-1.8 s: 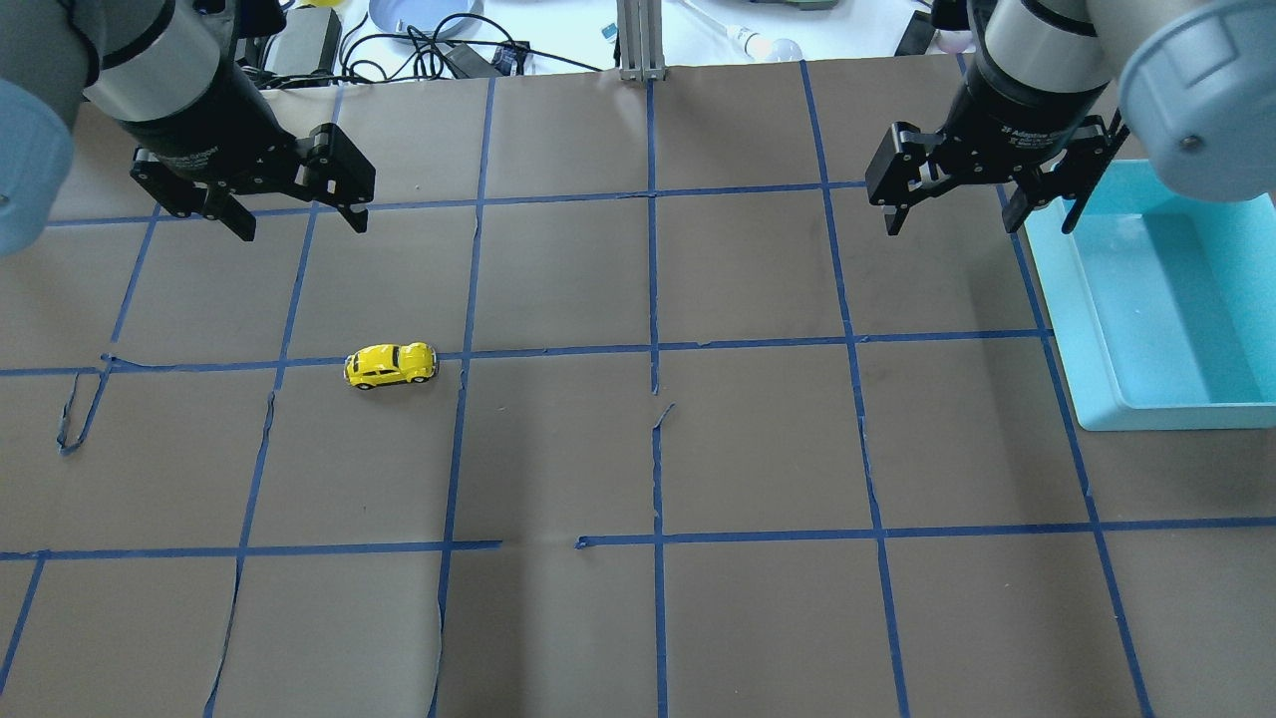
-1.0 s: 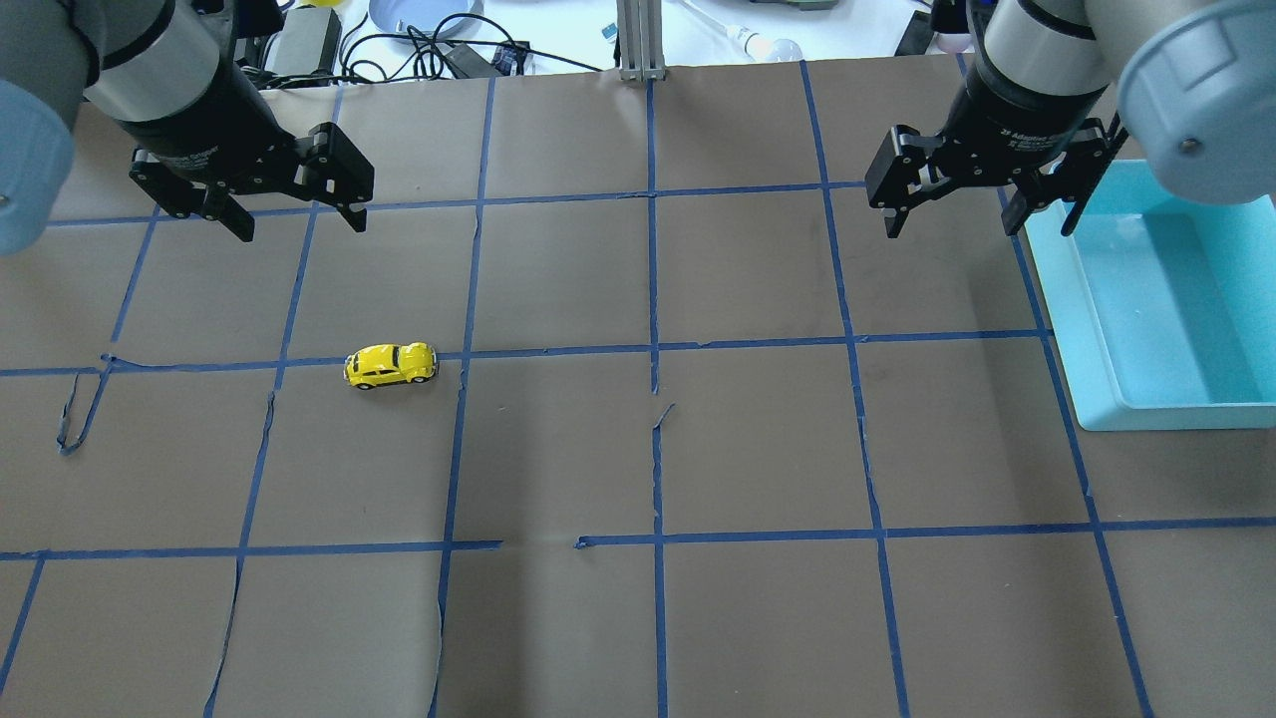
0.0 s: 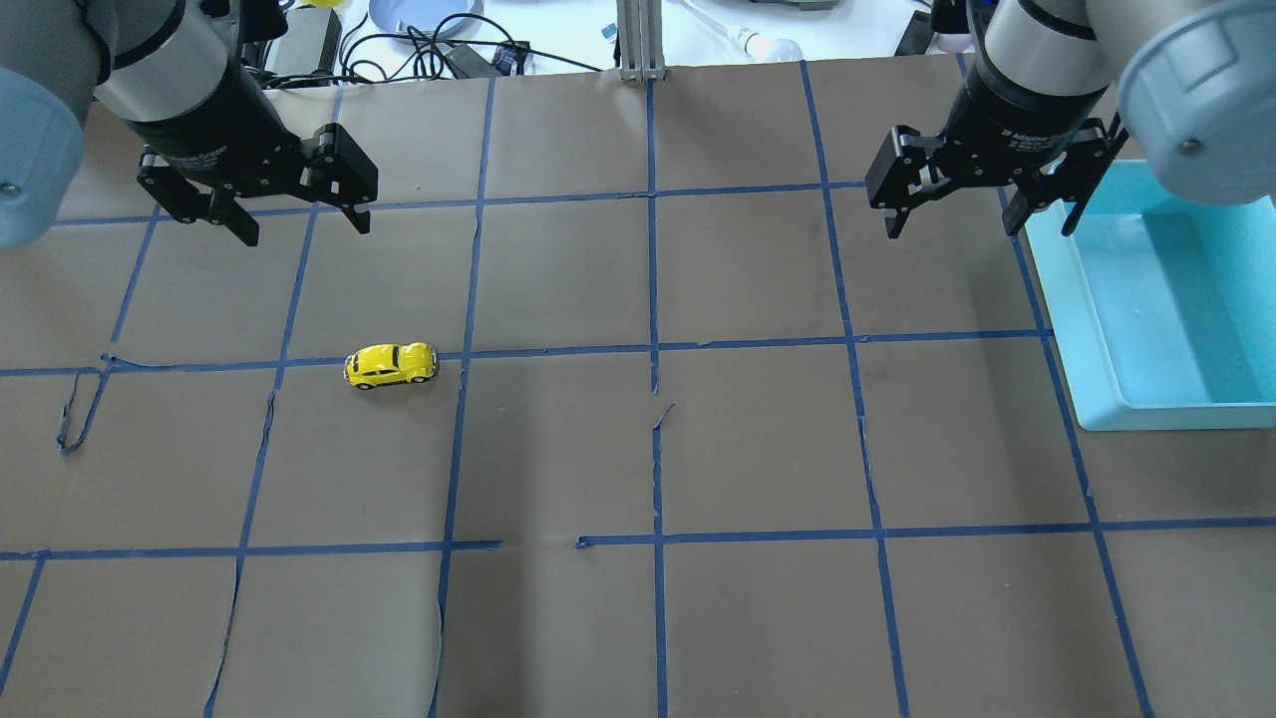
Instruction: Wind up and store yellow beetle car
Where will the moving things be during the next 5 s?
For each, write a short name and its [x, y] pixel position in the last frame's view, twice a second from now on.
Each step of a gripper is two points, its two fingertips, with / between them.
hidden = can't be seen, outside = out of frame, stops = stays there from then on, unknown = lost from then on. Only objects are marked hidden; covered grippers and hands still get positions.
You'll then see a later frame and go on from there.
robot's left gripper: [262, 235]/[364, 223] [263, 235]/[364, 225] [263, 235]/[364, 227] [264, 235]/[365, 227] [264, 236]/[365, 229] [269, 255]/[356, 272] [312, 272]/[361, 321] [335, 281]/[349, 342] [363, 305]/[366, 362] [353, 315]/[349, 368] [362, 324]/[357, 375]

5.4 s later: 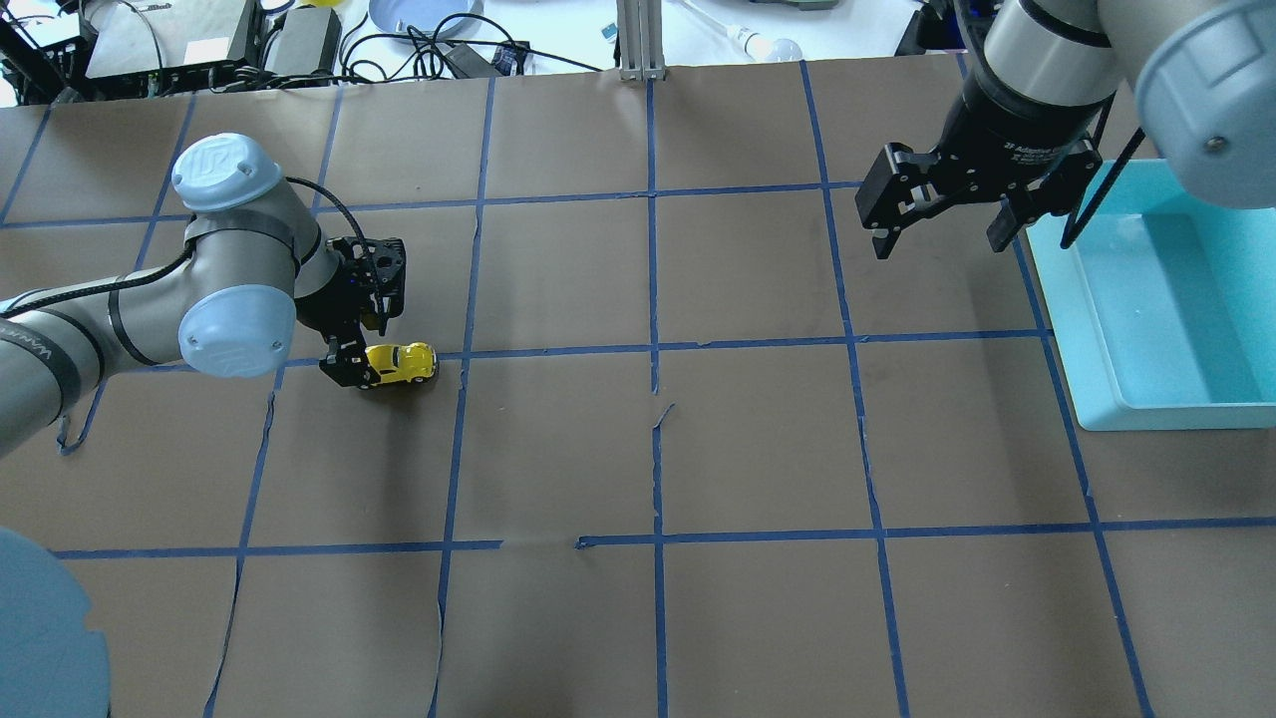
yellow beetle toy car: [391, 365] [391, 365] [391, 365] [391, 365] [387, 365] [379, 365] [360, 366] [336, 368] [313, 370] [290, 372] [285, 373]
robot's left gripper: [376, 326]/[374, 376] [381, 329]/[380, 377] [386, 334]/[384, 380] [387, 344]/[384, 373] [384, 344]/[382, 372] [380, 345]/[377, 374] [357, 347]/[355, 376] [328, 349]/[325, 377] [302, 351]/[298, 380] [289, 353]/[284, 382] [282, 350]/[278, 384]
robot's right gripper: [884, 247]/[989, 240] [886, 258]/[993, 253] [890, 258]/[999, 255] [901, 258]/[1010, 254] stops

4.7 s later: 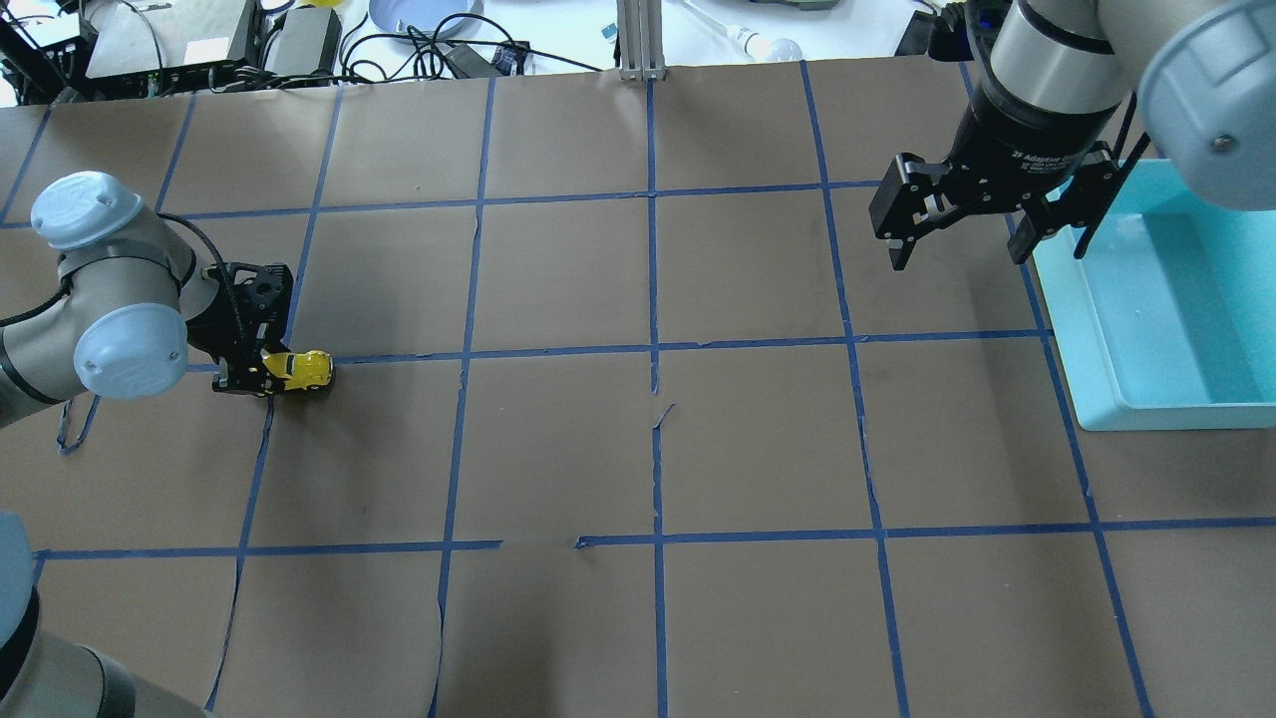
yellow beetle toy car: [285, 373] [314, 370] [516, 347] [752, 319] [920, 300] [993, 291] stops
robot's left gripper: [284, 354]/[280, 382] [280, 339]/[274, 388] [278, 327]/[270, 388] [298, 311]/[309, 367] [344, 264]/[389, 307] [357, 240]/[438, 255] [334, 235]/[430, 230] [301, 227]/[404, 216] [277, 219]/[381, 208] [258, 216]/[362, 204] [252, 215]/[357, 203]
robot's right gripper: [901, 260]/[1010, 254] [901, 260]/[1010, 254] [901, 259]/[1010, 254] [901, 260]/[1010, 253] [907, 257]/[1015, 248] [912, 233]/[1009, 210] [931, 240]/[988, 187] [1001, 254]/[1020, 194] [999, 284]/[1000, 221] [993, 300]/[992, 240] [987, 312]/[986, 253]

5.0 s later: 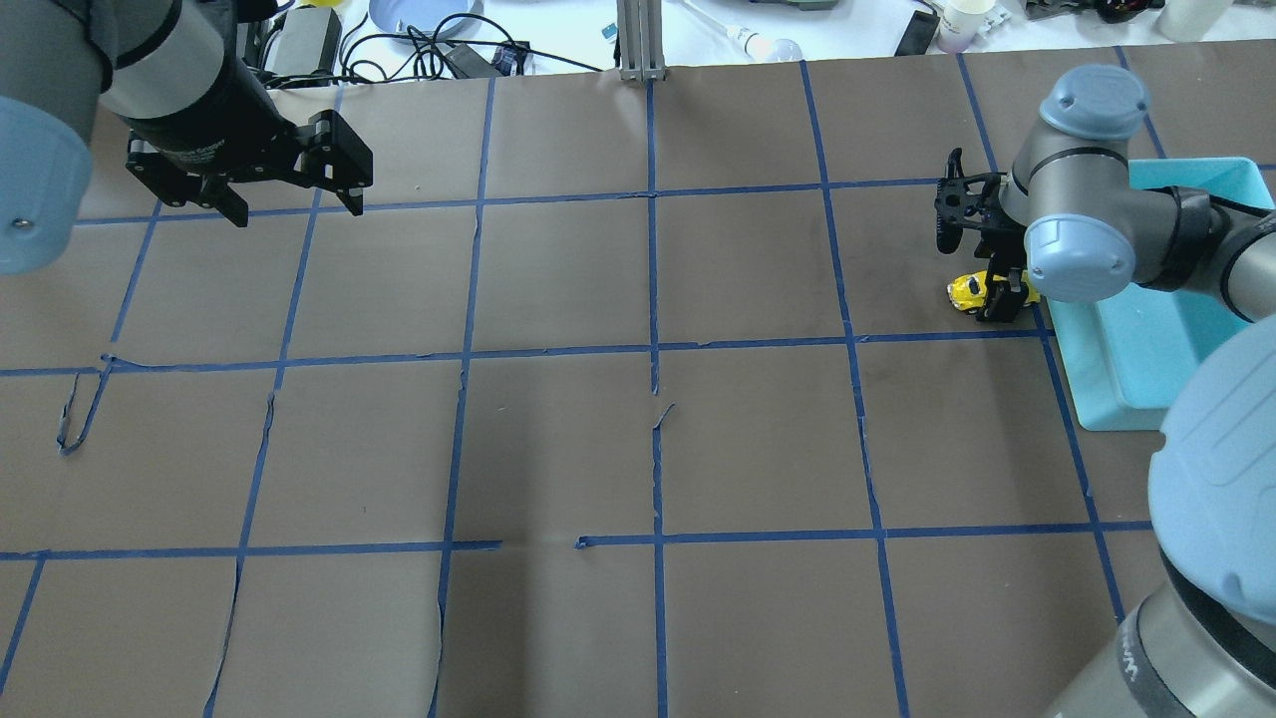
yellow beetle toy car: [993, 291] [995, 295] [987, 280] [1028, 226] [1128, 190] [1212, 244] [1185, 269] [1158, 294] [1131, 307] stops
robot's right gripper: [987, 311]/[986, 252] [988, 315]/[987, 271] [981, 298]/[981, 267] [997, 228]/[995, 195] [1143, 190]/[1136, 157] [1206, 259]/[1199, 227] [1170, 306]/[1165, 277] [1149, 311]/[1144, 282] [1176, 275]/[1177, 215] [1170, 231]/[1231, 182] [992, 198]/[1087, 178]

